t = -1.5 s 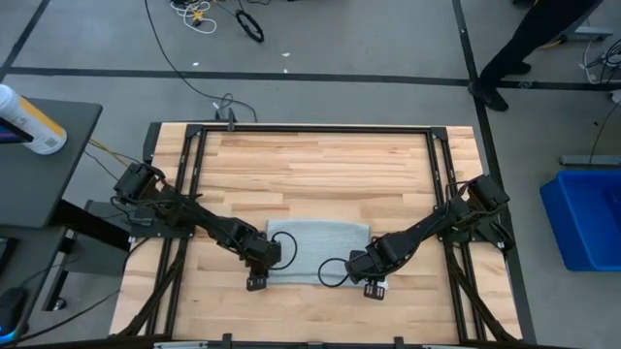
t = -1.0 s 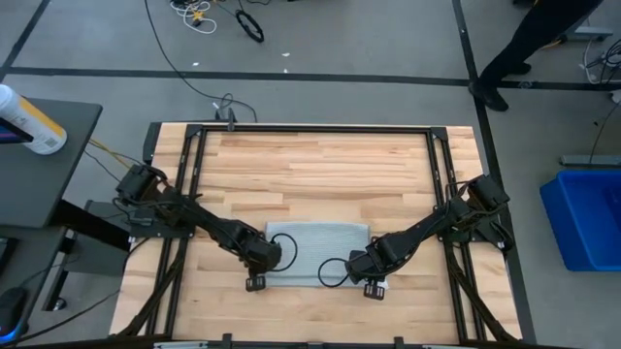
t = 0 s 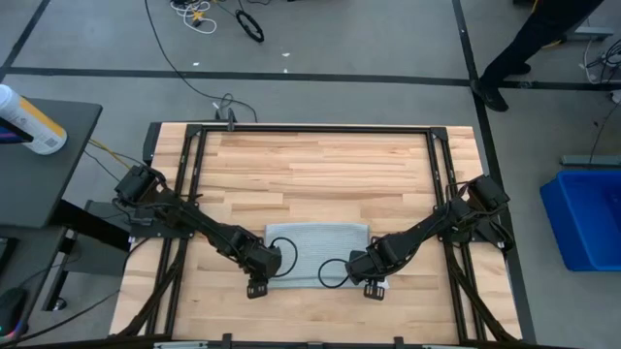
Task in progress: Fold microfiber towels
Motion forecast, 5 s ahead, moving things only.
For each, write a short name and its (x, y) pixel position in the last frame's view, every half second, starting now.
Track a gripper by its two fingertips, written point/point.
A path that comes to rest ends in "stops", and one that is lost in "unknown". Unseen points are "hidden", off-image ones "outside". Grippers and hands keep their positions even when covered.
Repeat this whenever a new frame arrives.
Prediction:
robot's right gripper: (371, 273)/(371, 273) (371, 273)/(371, 273) (369, 277)/(369, 277) (372, 281)/(372, 281) (375, 286)/(375, 286) (375, 291)/(375, 291) (378, 301)/(377, 293) (371, 295)/(371, 281) (371, 288)/(371, 275) (367, 282)/(368, 270) (365, 280)/(367, 268)

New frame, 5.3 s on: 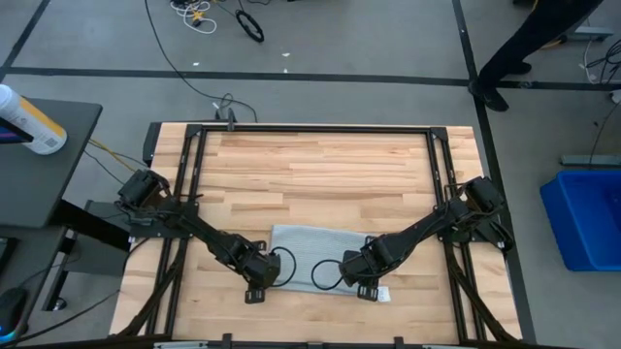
robot's left gripper: (267, 274)/(266, 285) (267, 273)/(267, 279) (266, 276)/(266, 276) (265, 275)/(265, 275) (262, 277)/(262, 277) (260, 281)/(260, 281) (257, 289)/(257, 289) (258, 299)/(258, 299) (258, 299)/(257, 304) (257, 289)/(256, 303) (271, 247)/(273, 260)
robot's right gripper: (365, 279)/(366, 269) (364, 280)/(366, 268) (364, 279)/(365, 270) (364, 279)/(366, 269) (364, 280)/(366, 269) (364, 279)/(366, 270) (364, 280)/(366, 268) (366, 277)/(367, 267) (367, 276)/(368, 266) (367, 277)/(368, 265) (359, 261)/(360, 248)

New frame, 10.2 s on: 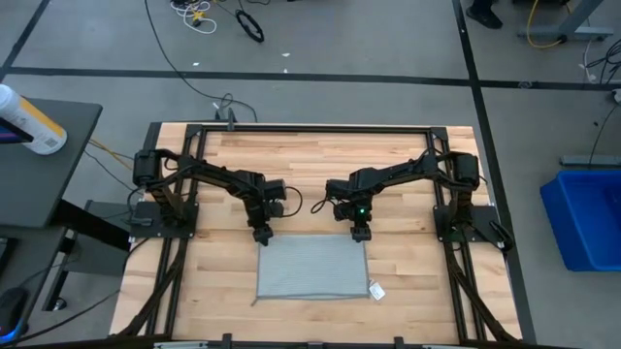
robot's left gripper: (264, 238)/(266, 246) (265, 240)/(268, 247) (266, 241)/(267, 244) (266, 240)/(266, 240) (267, 232)/(267, 233) (265, 231)/(265, 231) (265, 237)/(265, 237) (266, 238)/(266, 238) (260, 251)/(260, 252) (261, 258)/(261, 259) (263, 265)/(263, 265)
robot's right gripper: (357, 243)/(356, 234) (358, 244)/(358, 235) (358, 238)/(358, 237) (360, 238)/(360, 238) (364, 238)/(364, 238) (365, 240)/(365, 240) (368, 242)/(368, 242) (371, 255)/(371, 255) (365, 264)/(365, 264) (365, 276)/(365, 276) (365, 276)/(365, 276)

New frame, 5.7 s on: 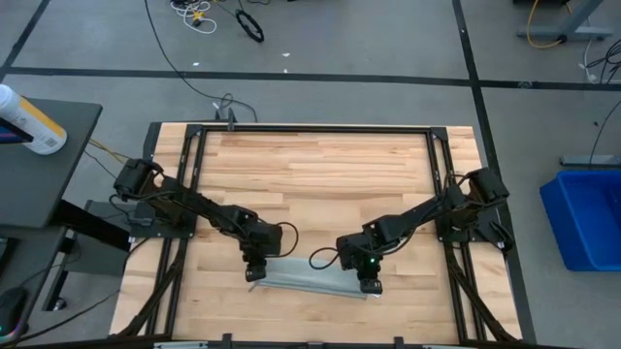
robot's left gripper: (262, 276)/(262, 276) (264, 269)/(264, 270) (265, 268)/(265, 270) (268, 271)/(268, 279) (272, 267)/(273, 275) (272, 264)/(273, 273) (267, 262)/(269, 270) (263, 257)/(267, 262) (268, 264)/(270, 266) (268, 271)/(268, 271) (271, 274)/(271, 274)
robot's right gripper: (363, 290)/(363, 290) (361, 287)/(361, 287) (363, 288)/(363, 287) (364, 295)/(363, 285) (365, 293)/(366, 282) (358, 280)/(361, 267) (364, 262)/(371, 253) (381, 267)/(389, 261) (378, 276)/(386, 272) stops

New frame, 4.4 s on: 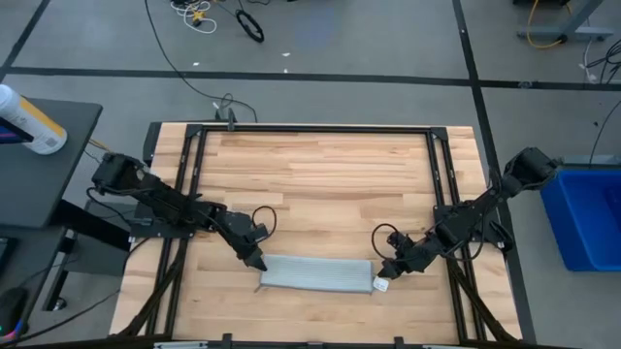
robot's right gripper: (378, 275)/(386, 271) (376, 276)/(384, 273) (364, 271)/(371, 268) (364, 269)/(369, 268) (371, 275)/(381, 271) (368, 272)/(380, 267) (364, 280)/(377, 274) (359, 278)/(371, 273) (361, 275)/(373, 271) (362, 276)/(375, 273) (363, 272)/(366, 270)

